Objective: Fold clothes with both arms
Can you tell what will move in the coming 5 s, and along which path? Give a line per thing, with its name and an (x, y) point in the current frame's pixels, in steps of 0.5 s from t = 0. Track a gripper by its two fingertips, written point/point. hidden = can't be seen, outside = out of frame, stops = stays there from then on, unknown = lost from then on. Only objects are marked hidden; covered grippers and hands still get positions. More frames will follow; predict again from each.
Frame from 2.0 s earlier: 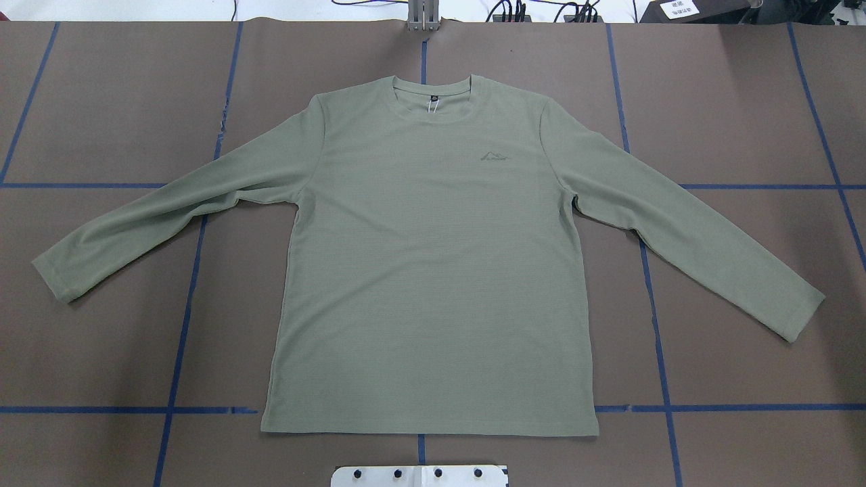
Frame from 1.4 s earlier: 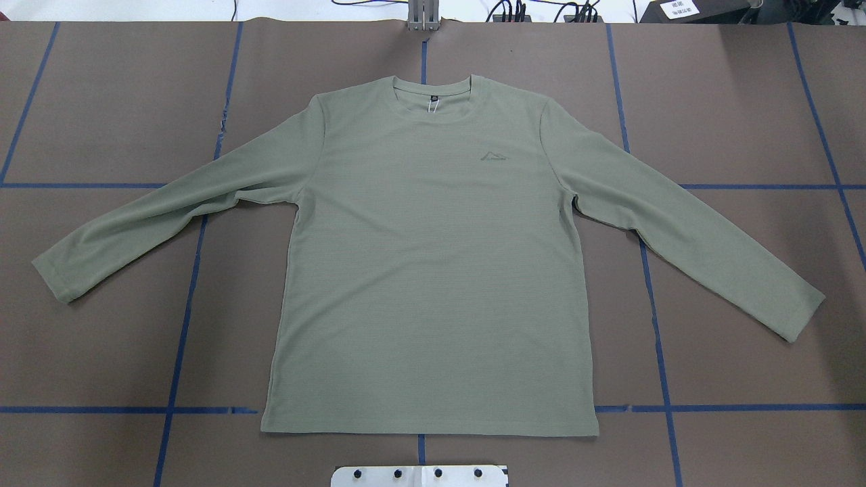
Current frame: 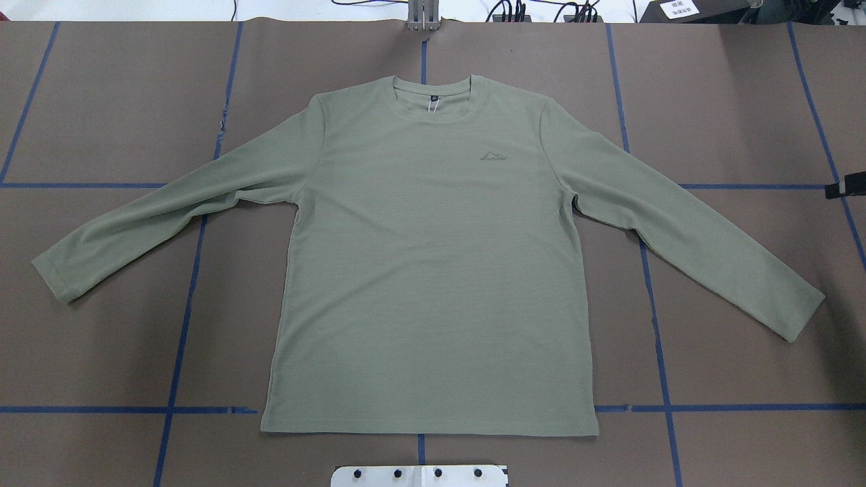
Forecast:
green long-sleeve shirt: (433, 256) (433, 256) (433, 256) (433, 256) (433, 256) (433, 256) (428, 255) (420, 254) (412, 253) (406, 253) (403, 254)
robot's right gripper: (826, 192)/outside (809, 247)/(849, 251) (800, 277)/(834, 279) (796, 289)/(829, 290) (800, 293)/(818, 294) (804, 291)/(806, 291) (787, 266)/(789, 266) (725, 182)/(727, 182) (616, 106)/(619, 106) (501, 60)/(503, 60) (422, 84)/(425, 84)

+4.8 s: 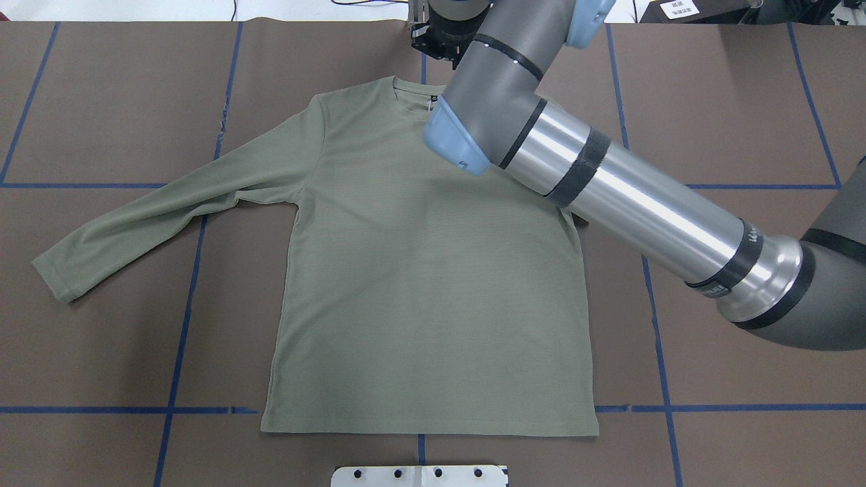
robot's left gripper: outside outside outside outside outside outside outside/(17, 209) (27, 252)/(68, 260) (43, 278)/(83, 290) (47, 286)/(84, 298) (55, 290)/(77, 297)
robot's right gripper: (456, 66)/(458, 66) (395, 104)/(397, 104) (362, 122)/(364, 122) (341, 117)/(361, 115) (327, 99)/(377, 96) (412, 48)/(468, 47) (529, 42)/(585, 35) (551, 50)/(606, 42) (556, 53)/(612, 46) stops

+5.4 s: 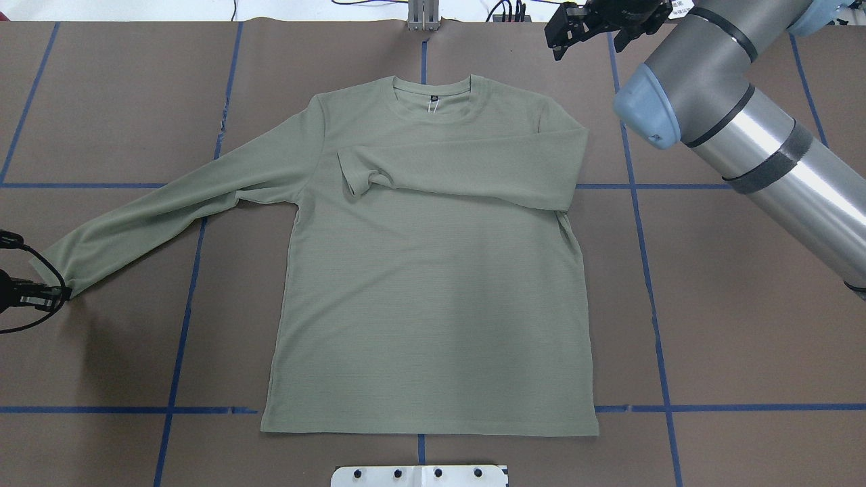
green long-sleeve shirt: (403, 256) (412, 255) (421, 254) (426, 254) (430, 256) stops
robot's left gripper: (68, 292)/(69, 292) (98, 235)/(99, 236) (179, 129)/(180, 129) (288, 43)/(289, 43) (383, 54)/(384, 54) (458, 109)/(460, 109) (511, 142)/(512, 142) (513, 162)/(539, 164) (450, 157)/(498, 163) (309, 129)/(352, 145) (233, 106)/(272, 128)
robot's right gripper: (556, 56)/(612, 48) (556, 56)/(611, 48) (556, 55)/(612, 47) (570, 51)/(626, 45) (662, 38)/(716, 33) (702, 40)/(757, 34) (703, 39)/(757, 33) (697, 43)/(751, 36) (626, 60)/(680, 55) (518, 94)/(572, 89) (456, 162)/(503, 151)

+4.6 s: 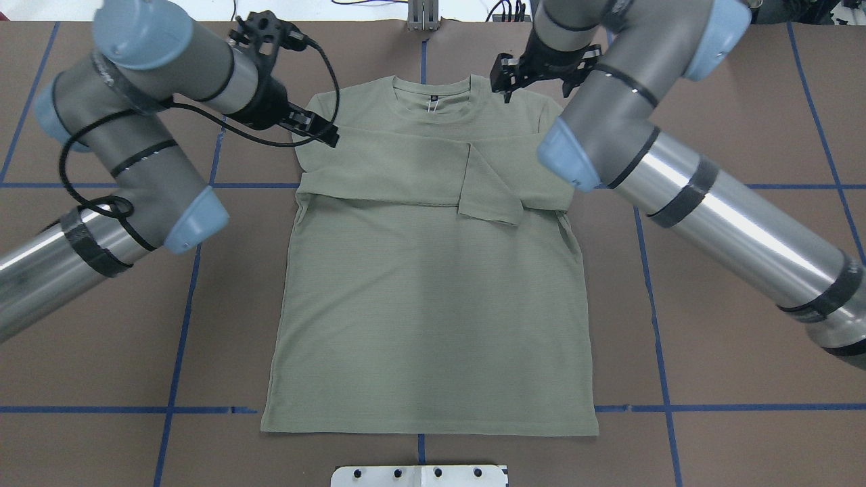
robot's left gripper: (280, 121)/(322, 139) (230, 106)/(269, 127) (229, 105)/(267, 127) (228, 104)/(266, 126) (228, 104)/(266, 126) (228, 104)/(266, 126) (227, 105)/(265, 126) (228, 104)/(266, 126) (228, 104)/(266, 126) (214, 115)/(254, 133) (213, 206)/(259, 212)
robot's right gripper: (495, 107)/(548, 101) (452, 179)/(498, 165) (452, 202)/(489, 186) (453, 206)/(479, 197) (453, 214)/(476, 208) (460, 211)/(466, 209) (469, 186)/(470, 186) (534, 151)/(534, 151) (550, 149)/(552, 148) (515, 162)/(554, 156) (540, 236)/(592, 244)

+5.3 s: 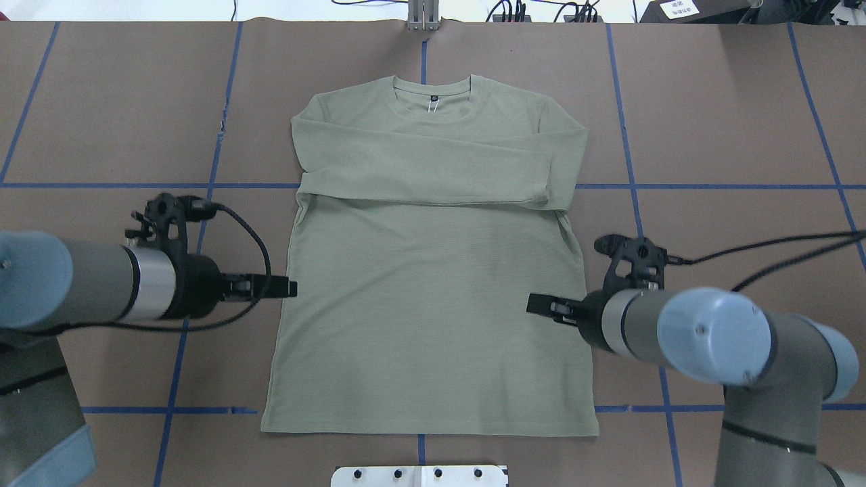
robot's left gripper: (246, 284)/(293, 284) (265, 361)/(309, 356) (261, 393)/(302, 389) (254, 407)/(294, 404) (263, 410)/(290, 409) (265, 419)/(291, 417) (280, 419)/(282, 419) (291, 413)/(293, 413) (294, 393)/(296, 392) stops
robot's right gripper: (536, 303)/(587, 315) (542, 368)/(590, 381) (543, 371)/(590, 384) (543, 370)/(590, 383) (543, 370)/(590, 383) (543, 370)/(590, 383) (544, 371)/(591, 383) (550, 369)/(594, 388) (562, 386)/(599, 411) (559, 406)/(594, 430) (576, 419)/(583, 423)

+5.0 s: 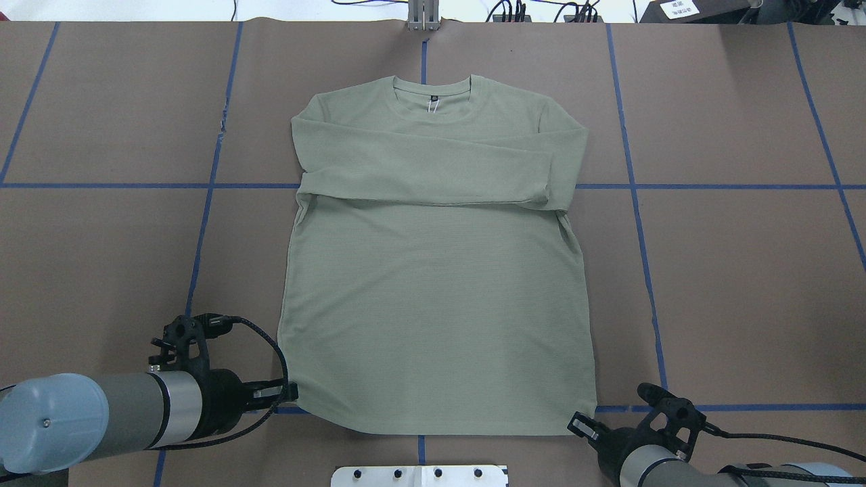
green long-sleeve shirt: (437, 260) (440, 262) (439, 263) (438, 264) (438, 242) (438, 226) (438, 221) stops
robot's left gripper: (294, 390)/(296, 390) (290, 400)/(292, 399) (246, 438)/(249, 438) (290, 309)/(292, 309) (278, 188)/(281, 188) (297, 156)/(299, 156) (309, 147)/(311, 147) (305, 150)/(307, 150) (295, 152)/(310, 154) (270, 179)/(314, 185) (281, 252)/(324, 258)
robot's right gripper: (578, 419)/(584, 423) (596, 422)/(599, 424) (631, 432)/(635, 434) (598, 341)/(602, 342) (571, 218)/(574, 219) (563, 146)/(567, 146) (563, 128)/(566, 129) (570, 127)/(573, 128) (557, 136)/(583, 139) (542, 134)/(589, 139) (542, 135)/(589, 140)

